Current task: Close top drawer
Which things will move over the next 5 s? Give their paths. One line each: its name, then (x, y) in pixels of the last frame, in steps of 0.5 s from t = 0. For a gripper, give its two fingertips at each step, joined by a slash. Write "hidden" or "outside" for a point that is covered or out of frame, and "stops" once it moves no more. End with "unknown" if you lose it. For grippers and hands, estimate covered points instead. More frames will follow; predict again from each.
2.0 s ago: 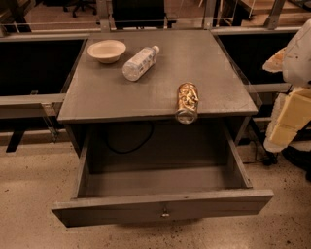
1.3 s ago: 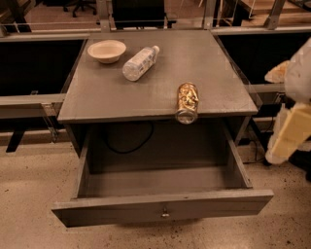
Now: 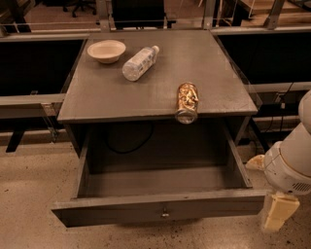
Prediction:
gray top drawer: (162, 171) (162, 171) (162, 171) (162, 171) (162, 171) (162, 171) (162, 171) (161, 167) (160, 157) stops
robot gripper with yellow fingers: (246, 166)/(267, 230) (249, 182)/(256, 211) (250, 196)/(252, 200) (241, 203)/(243, 208) (234, 208)/(236, 213) (232, 208)/(235, 216) (231, 208)/(235, 219) (227, 194)/(246, 241) (225, 176)/(254, 247) (223, 194)/(235, 232) (225, 205)/(231, 222)

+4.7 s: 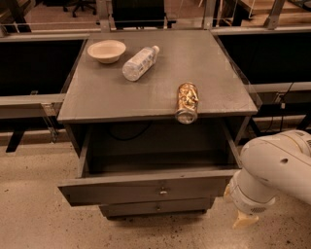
gray top drawer: (160, 157) (160, 157) (160, 157) (160, 157) (160, 157) (160, 157) (160, 155) (160, 152) (160, 150) stops
robot gripper with yellow fingers: (225, 199)/(233, 228) (225, 207)/(229, 220) (223, 210)/(226, 217) (220, 210)/(223, 217) (219, 209)/(223, 217) (218, 208)/(222, 216) (216, 195)/(228, 232) (214, 182)/(233, 245) (213, 182)/(228, 234) (214, 181)/(220, 203) (215, 182)/(218, 186)

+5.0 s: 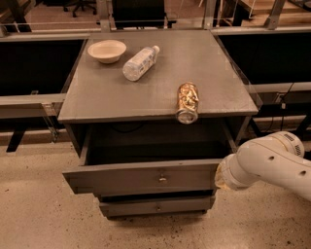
gray top drawer: (159, 148) (159, 146) (159, 145) (159, 141) (158, 130) stops
robot gripper with yellow fingers: (215, 182)/(218, 186) (212, 180)/(215, 185) (211, 177)/(215, 190) (210, 168)/(217, 198) (209, 150)/(222, 208) (205, 161)/(214, 197) (208, 171)/(212, 187) (209, 176)/(212, 182) (205, 174)/(208, 181) (202, 174)/(205, 180) (202, 174)/(205, 180)

